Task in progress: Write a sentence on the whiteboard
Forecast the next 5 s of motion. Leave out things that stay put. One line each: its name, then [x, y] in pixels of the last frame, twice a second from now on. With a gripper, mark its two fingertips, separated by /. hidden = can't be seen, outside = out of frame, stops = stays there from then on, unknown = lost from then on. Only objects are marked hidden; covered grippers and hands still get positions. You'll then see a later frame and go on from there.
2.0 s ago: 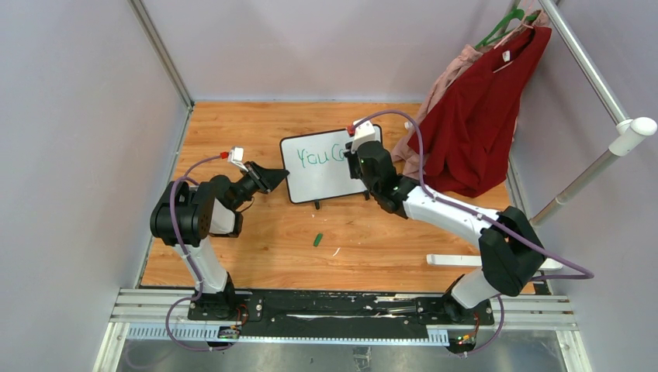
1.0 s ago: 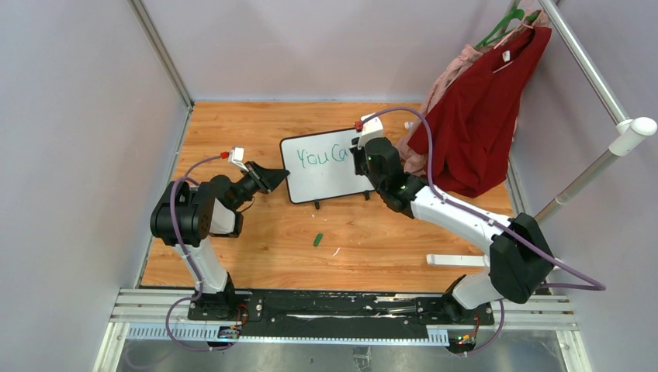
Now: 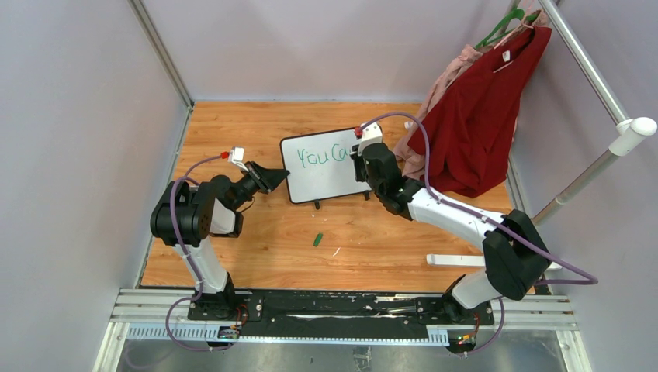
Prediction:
marker pen: [354, 153] [352, 149] [352, 147] [356, 144] [359, 149] [351, 156] [317, 190] [306, 203] [303, 200] [302, 195] [303, 193]
robot's right gripper: [356, 159]/[359, 158] [356, 156]/[358, 155] [356, 151]/[359, 150] [360, 149]/[362, 148] [363, 156]/[365, 155] [356, 153]/[359, 152] [317, 188]/[319, 187] [310, 195]/[312, 193] [311, 189]/[313, 188] stops

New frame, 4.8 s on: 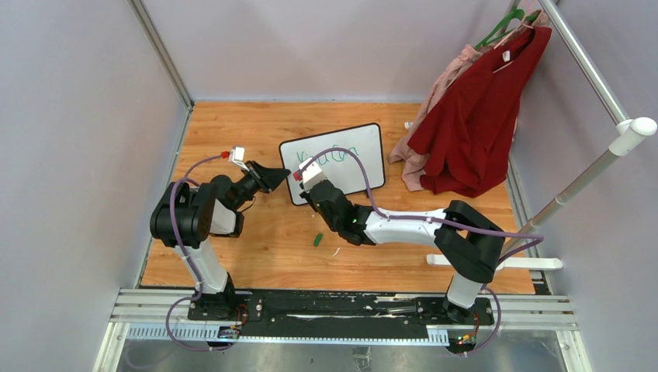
robot's right gripper: [311, 185]/[314, 183] [313, 187]/[315, 186] [315, 193]/[318, 192] [316, 196]/[318, 194] [312, 193]/[315, 191] [309, 196]/[312, 195] [312, 198]/[314, 197] [314, 197]/[316, 195] [315, 191]/[317, 190] [320, 185]/[323, 183] [319, 185]/[321, 184]

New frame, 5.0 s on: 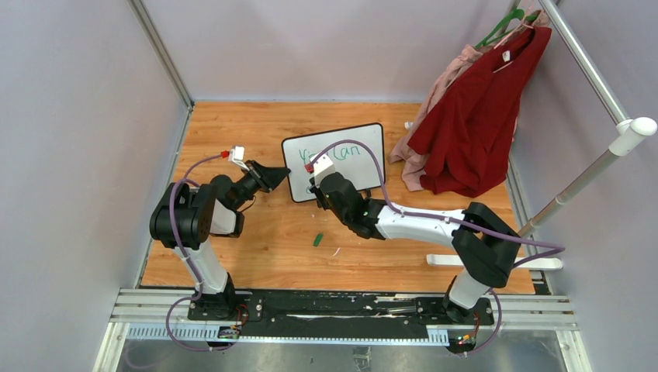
marker pen: [311, 186] [309, 189] [310, 189] [314, 190] [314, 188] [312, 185] [311, 184] [311, 184] [314, 181] [322, 172] [324, 171]
robot's right gripper: [319, 185]/[321, 184] [320, 189]/[322, 187] [320, 189]/[322, 188] [323, 190]/[326, 189] [324, 188]/[326, 187] [323, 186]/[325, 184] [322, 185]/[324, 183] [321, 185]/[323, 184] [323, 186]/[325, 184] [332, 169]/[334, 167] [330, 173]/[333, 172]

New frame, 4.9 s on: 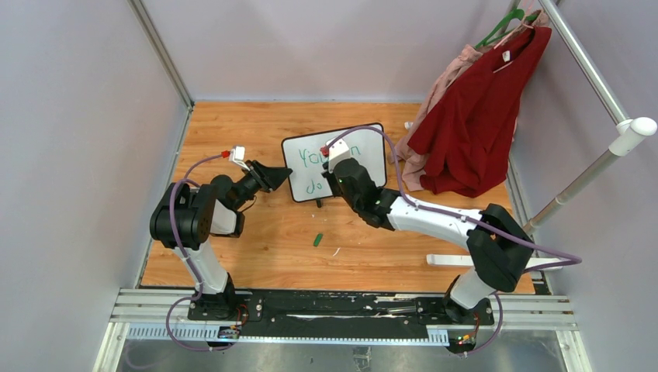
robot's right gripper: [330, 173]/[333, 171] [330, 175]/[333, 174] [332, 180]/[334, 179] [336, 186]/[338, 185] [342, 183]/[345, 182] [335, 184]/[337, 182] [331, 183]/[334, 182] [332, 184]/[334, 183] [337, 181]/[339, 180] [340, 177]/[342, 176] [339, 174]/[341, 172]

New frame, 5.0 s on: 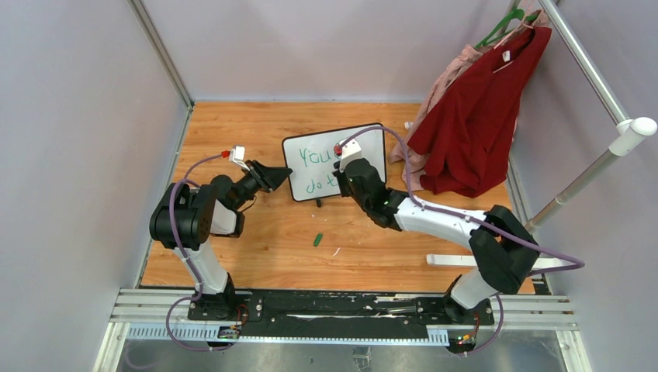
marker pen: [335, 170] [335, 170] [338, 176] [339, 177] [337, 173] [338, 172] [341, 171] [343, 175] [349, 173] [349, 170] [349, 167]
robot's right gripper: [339, 174]/[341, 172] [340, 174]/[342, 173] [343, 182]/[345, 180] [344, 184]/[346, 183] [341, 179]/[344, 178] [343, 178]/[345, 177] [345, 176]/[348, 175] [349, 180]/[351, 179] [353, 181]/[356, 180] [352, 174]/[354, 173] [352, 172]/[355, 171]

